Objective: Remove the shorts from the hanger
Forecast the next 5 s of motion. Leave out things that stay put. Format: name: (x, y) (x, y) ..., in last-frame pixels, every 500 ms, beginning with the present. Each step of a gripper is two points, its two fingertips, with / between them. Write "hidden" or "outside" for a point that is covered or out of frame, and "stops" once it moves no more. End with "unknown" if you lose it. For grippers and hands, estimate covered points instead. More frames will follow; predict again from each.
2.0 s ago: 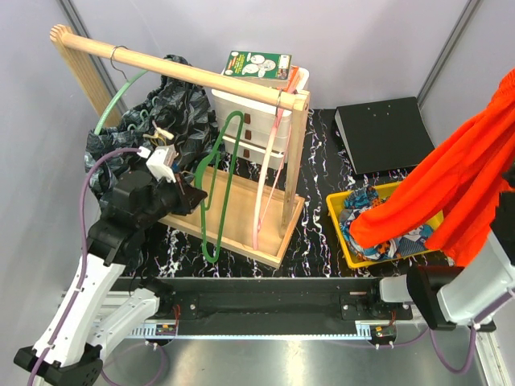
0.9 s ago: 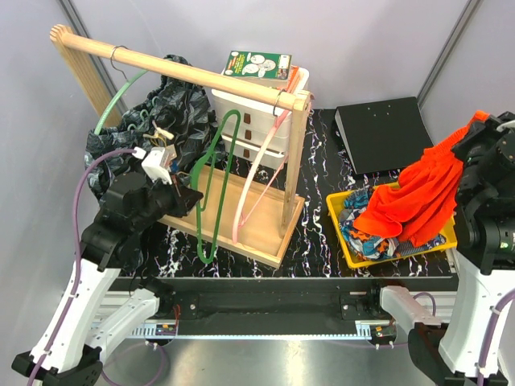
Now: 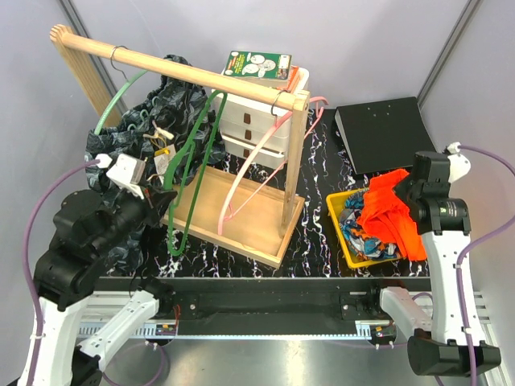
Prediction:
dark green hanger: (189, 169) (199, 166) (211, 149) (225, 127) (231, 112) (236, 110) (236, 113) (217, 136) (211, 150) (217, 150) (207, 147)
robot's left gripper: (176, 189)/(177, 190) (184, 185)/(185, 186) (184, 169)/(185, 170) (201, 141)/(202, 141) (210, 124)/(210, 124) (219, 119)/(220, 119) (221, 118)/(223, 119) (208, 116)/(227, 124) (139, 115)/(174, 125) (107, 97)/(146, 94) (116, 95)/(147, 95)
robot's right gripper: (404, 187)/(404, 187) (388, 213)/(402, 229) (389, 192)/(413, 214) (388, 193)/(413, 214) (389, 193)/(414, 214) (388, 193)/(413, 214) (387, 193)/(412, 214) (385, 193)/(410, 213) (384, 192)/(410, 211) (377, 192)/(403, 210) (374, 194)/(400, 211)

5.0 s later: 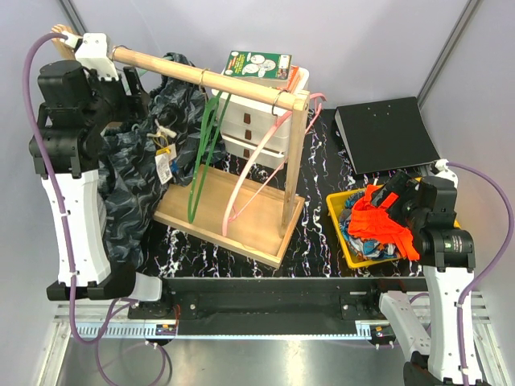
dark patterned shorts: (151, 158) (158, 156) (159, 156) (158, 154) (158, 185) (182, 217) (200, 223) (211, 227) stops
dark green hanger: (207, 147) (214, 142) (205, 144) (209, 138) (208, 144) (214, 152) (220, 149) stops
mint green hanger: (135, 101) (145, 97) (144, 96) (132, 96) (135, 141) (190, 175) (220, 182) (239, 185) (240, 186) (241, 188) (243, 189)
pink hanger: (267, 158) (267, 161) (269, 163) (270, 164) (272, 166) (275, 166) (278, 166) (280, 166) stops
robot's left gripper: (119, 96)/(147, 96) (142, 102)/(150, 102) (144, 102)/(148, 102) (127, 103)/(131, 102) (133, 147)/(137, 146) (187, 187)/(189, 187) (226, 195)/(227, 194) (236, 195)/(237, 195) (237, 195)/(238, 195) (238, 198)/(239, 198) (237, 200)/(239, 200)
robot's right gripper: (374, 194)/(400, 211) (373, 193)/(398, 210) (372, 193)/(398, 210) (372, 193)/(398, 210) (368, 193)/(393, 209) (357, 190)/(381, 204) (319, 186)/(335, 196) (287, 172)/(304, 180) (276, 168)/(296, 177) (282, 169)/(292, 174) (290, 169)/(292, 170)

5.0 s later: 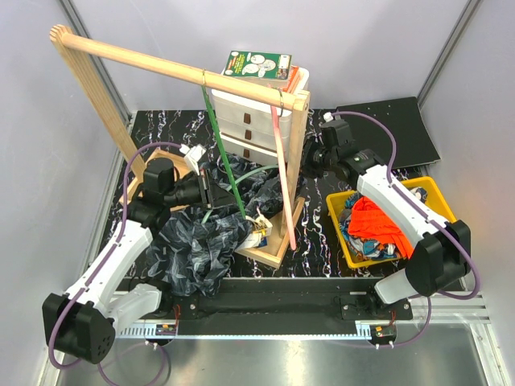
dark patterned shorts: (214, 226) (216, 225) (218, 226) (217, 228) (216, 230) (217, 231) (244, 218) (309, 181) (409, 159) (444, 167) (414, 181)
dark green hanger: (223, 149) (221, 150) (221, 151) (221, 151) (224, 151) (229, 149) (224, 148) (217, 151) (215, 152) stops
mint green hanger: (243, 189) (248, 188) (243, 188) (241, 176) (243, 169) (233, 171) (218, 192) (209, 197) (207, 200) stops
robot's left gripper: (237, 200)/(239, 199) (237, 200)/(238, 200) (238, 202)/(239, 202) (238, 199)/(239, 199) (242, 178)/(243, 178) (244, 164)/(245, 163) (231, 189)/(232, 189) (222, 194)/(223, 194) (220, 197)/(221, 197) stops
robot's right gripper: (289, 169)/(291, 170) (301, 170)/(301, 170) (312, 182)/(312, 182) (321, 185)/(321, 185) (297, 185)/(297, 185) (298, 181)/(298, 181) (345, 148)/(345, 148) (402, 99)/(402, 99) outside outside (484, 91)/(484, 91)

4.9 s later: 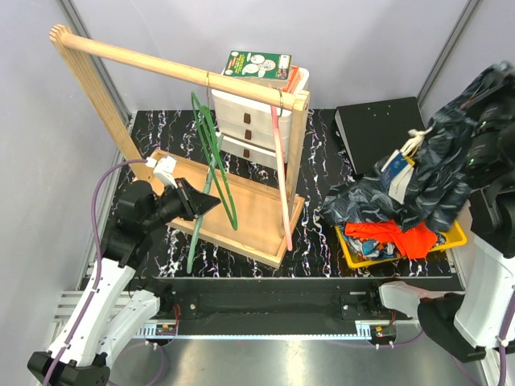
dark patterned shorts: (418, 175) (403, 194) (389, 206) (380, 211) (382, 213) (383, 215) (383, 215) (383, 215) (383, 215) (381, 215) (378, 216)
dark green hanger: (213, 154) (212, 155) (207, 154) (204, 148) (209, 136) (211, 136) (213, 151) (214, 150) (219, 145) (220, 141) (215, 142)
mint green hanger: (204, 203) (203, 204) (198, 206) (193, 207) (198, 207) (200, 202) (198, 185) (176, 161) (167, 139) (170, 131) (168, 127)
pink hanger: (282, 166) (282, 166) (282, 166) (282, 166) (282, 166) (282, 166) (282, 166) (282, 166) (282, 164) (275, 163) (258, 168)
robot's left gripper: (218, 199)/(219, 199) (217, 200)/(219, 200) (213, 201)/(215, 201) (201, 199)/(202, 199) (209, 195)/(211, 195) (219, 199)/(220, 199) (212, 179)/(213, 178) (192, 157)/(193, 157) (185, 122)/(186, 121) (188, 112)/(188, 112) (186, 109)/(186, 108)
robot's right gripper: (498, 70)/(498, 70) (505, 137)/(505, 137) (429, 157)/(429, 157) (385, 191)/(385, 191) (363, 193)/(383, 206) (357, 193)/(383, 208) (358, 193)/(384, 207) (356, 194)/(382, 209) (355, 195)/(380, 209) (357, 192)/(383, 206) (366, 177)/(394, 191)

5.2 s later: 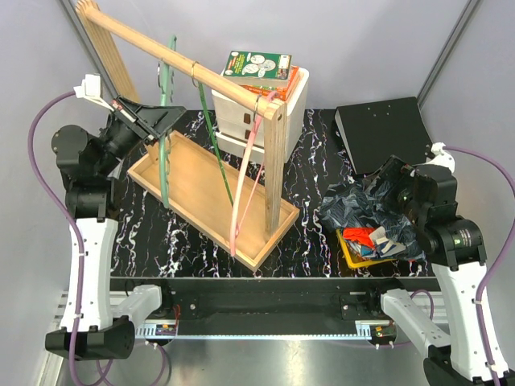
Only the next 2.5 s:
dark green hanger: (215, 145) (205, 146) (208, 141) (204, 139) stops
mint green hanger: (167, 123) (167, 109) (168, 115) (169, 113) (171, 112) (168, 125)
pink hanger: (249, 170) (246, 165) (251, 161) (252, 156) stops
robot's left gripper: (182, 106)/(183, 105) (183, 90)/(183, 89) (184, 94)/(184, 92) (184, 94)/(184, 93) (186, 90)/(187, 88) (170, 121)/(186, 113)
robot's right gripper: (366, 179)/(393, 194) (363, 181)/(390, 195) (343, 187)/(369, 198) (325, 198)/(350, 206) (328, 200)/(354, 208) (343, 195)/(370, 206)

